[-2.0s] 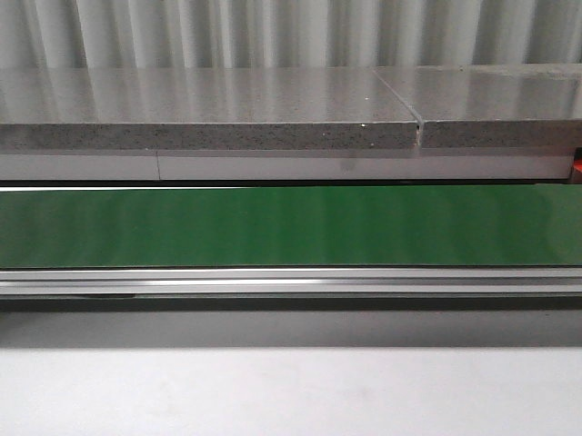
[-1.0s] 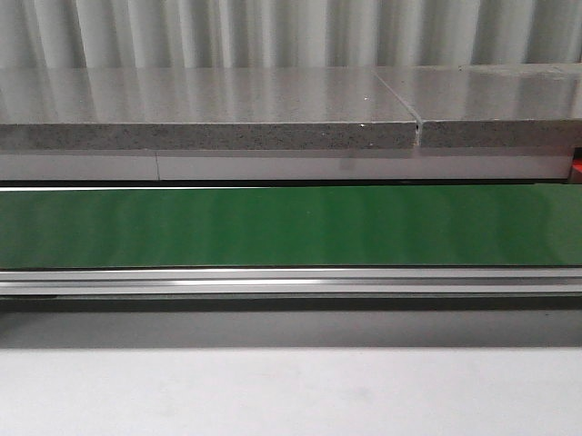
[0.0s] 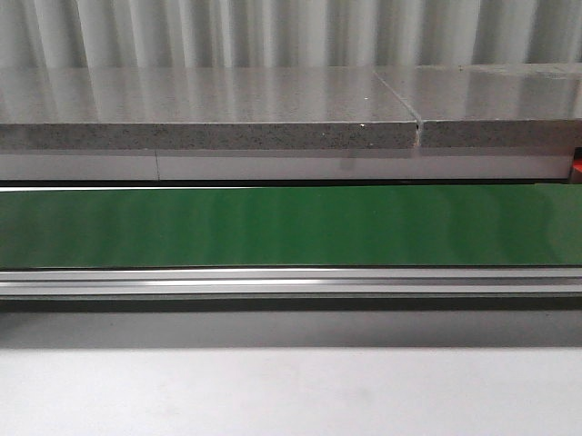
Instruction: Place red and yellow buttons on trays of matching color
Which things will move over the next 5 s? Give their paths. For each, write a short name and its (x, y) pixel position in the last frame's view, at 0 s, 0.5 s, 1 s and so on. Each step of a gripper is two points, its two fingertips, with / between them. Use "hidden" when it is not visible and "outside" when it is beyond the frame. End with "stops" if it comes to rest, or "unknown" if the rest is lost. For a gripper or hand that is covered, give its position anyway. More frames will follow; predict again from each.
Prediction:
red mushroom push button: hidden hidden hidden hidden (4, 198) (18, 192) (49, 190) (86, 189) (125, 188) (162, 188) (197, 188)

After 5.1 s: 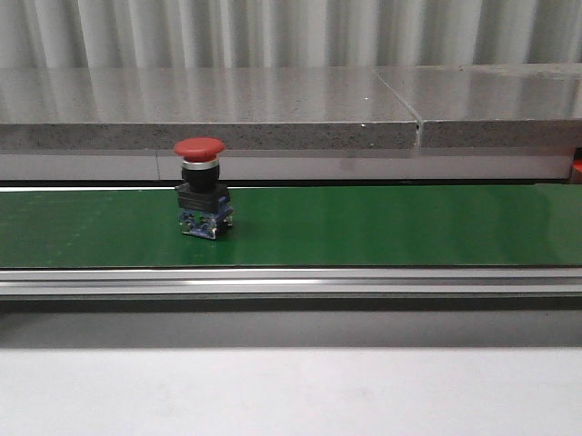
red mushroom push button: (204, 188) (237, 187) (275, 187) (312, 187) (347, 187) (383, 186) (420, 186) (456, 186) (488, 185) (528, 185) (563, 185)
yellow mushroom push button: hidden hidden hidden hidden hidden hidden (1, 220) (8, 208) (22, 195) (56, 194) (92, 193)

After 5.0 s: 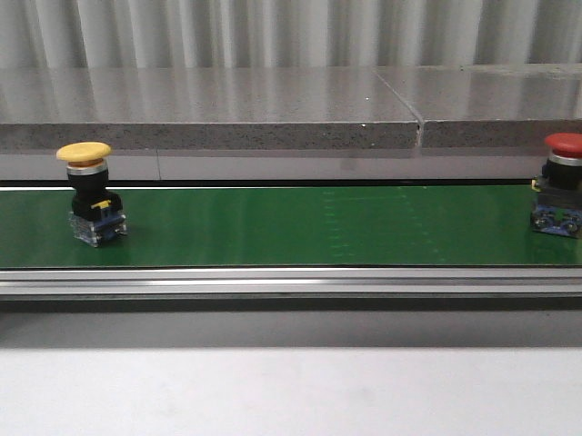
red mushroom push button: (563, 185) (576, 193) hidden hidden hidden hidden hidden hidden hidden hidden hidden
yellow mushroom push button: (92, 193) (129, 193) (166, 193) (202, 193) (238, 193) (275, 192) (311, 192) (348, 192) (387, 192) (428, 191) (467, 191)

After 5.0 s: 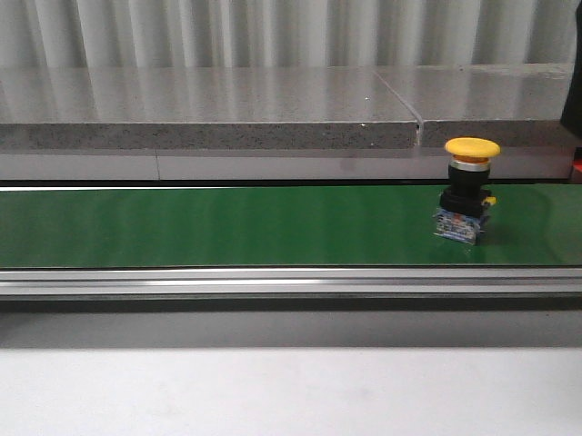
yellow mushroom push button: (467, 191) (505, 190) (538, 194) (577, 141) hidden hidden hidden hidden hidden hidden hidden
black robot gripper: (571, 133)/(580, 127) (496, 203)/(577, 166) (523, 214)/(551, 203) (564, 153)/(580, 147) outside outside outside outside outside outside outside

